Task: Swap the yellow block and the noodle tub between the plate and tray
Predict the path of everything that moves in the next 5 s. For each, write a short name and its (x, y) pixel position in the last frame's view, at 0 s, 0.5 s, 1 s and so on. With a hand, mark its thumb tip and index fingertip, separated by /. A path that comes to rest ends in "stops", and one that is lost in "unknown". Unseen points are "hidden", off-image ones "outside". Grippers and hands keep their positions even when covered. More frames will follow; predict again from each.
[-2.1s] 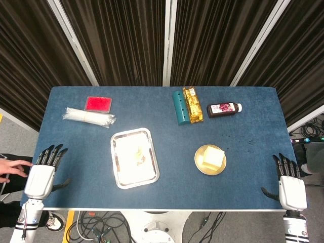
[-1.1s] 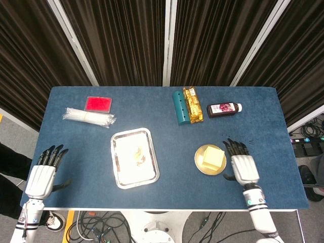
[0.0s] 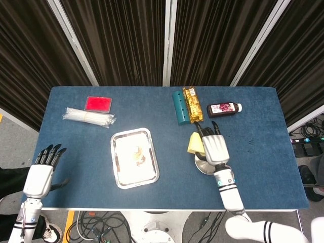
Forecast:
yellow block: (197, 144) (179, 139) (170, 138) stops
round clear noodle tub: (135, 154) (135, 154) (135, 154) (135, 154) (135, 154) (135, 154) (135, 153) (150, 155) (172, 167) (177, 170) (177, 172)
left robot hand: (68, 180)/(66, 148) (68, 181)/(65, 149) (68, 182)/(66, 150) (81, 180)/(81, 149) (116, 176)/(122, 145) (132, 170)/(141, 143) (137, 164)/(144, 145) (151, 165)/(160, 148) (167, 179)/(183, 159) (174, 181)/(190, 161) (174, 181)/(189, 159)
right robot hand: (196, 153)/(195, 123) (178, 148)/(172, 118) (171, 150)/(163, 119) (191, 145)/(191, 112) (237, 155)/(250, 122) (249, 157)/(266, 123) (250, 158)/(267, 125) (256, 158)/(277, 125) (268, 158)/(293, 127) (272, 158)/(299, 127) (274, 158)/(301, 127)

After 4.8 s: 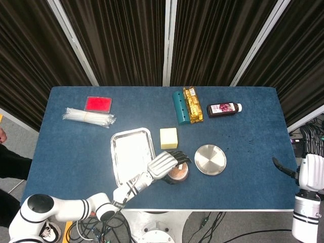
yellow block: (169, 138) (169, 138) (169, 138) (169, 138) (169, 136) (150, 139) (139, 145) stops
left robot hand: (176, 183)/(191, 161) (171, 178)/(186, 155) (165, 155)/(176, 126) (169, 151)/(179, 123) (171, 146)/(177, 123) (152, 148)/(159, 126) (140, 157)/(147, 132) (122, 159)/(125, 126) (78, 168)/(73, 134) (67, 178)/(59, 144) (65, 180)/(57, 146)
right robot hand: (273, 158)/(301, 128) (274, 158)/(302, 127) (274, 156)/(303, 125) (273, 156)/(302, 126) (275, 156)/(303, 126) (270, 155)/(296, 124) (267, 155)/(292, 125) (252, 159)/(268, 127) (213, 174)/(205, 140) (187, 184)/(171, 156) (183, 183)/(172, 162)

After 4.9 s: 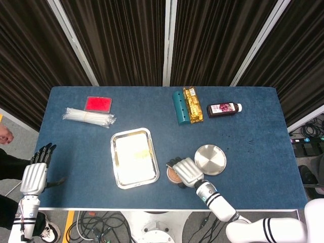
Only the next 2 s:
round clear noodle tub: (177, 173) (199, 162) (215, 162) (210, 156) (210, 156)
left robot hand: (65, 179)/(56, 145) (68, 181)/(60, 147) (70, 181)/(63, 147) (71, 182)/(64, 148) (65, 185)/(62, 149)
right robot hand: (179, 185)/(167, 165) (201, 174)/(191, 151) (212, 174)/(207, 151) (217, 173)/(213, 139) (262, 188)/(274, 153)

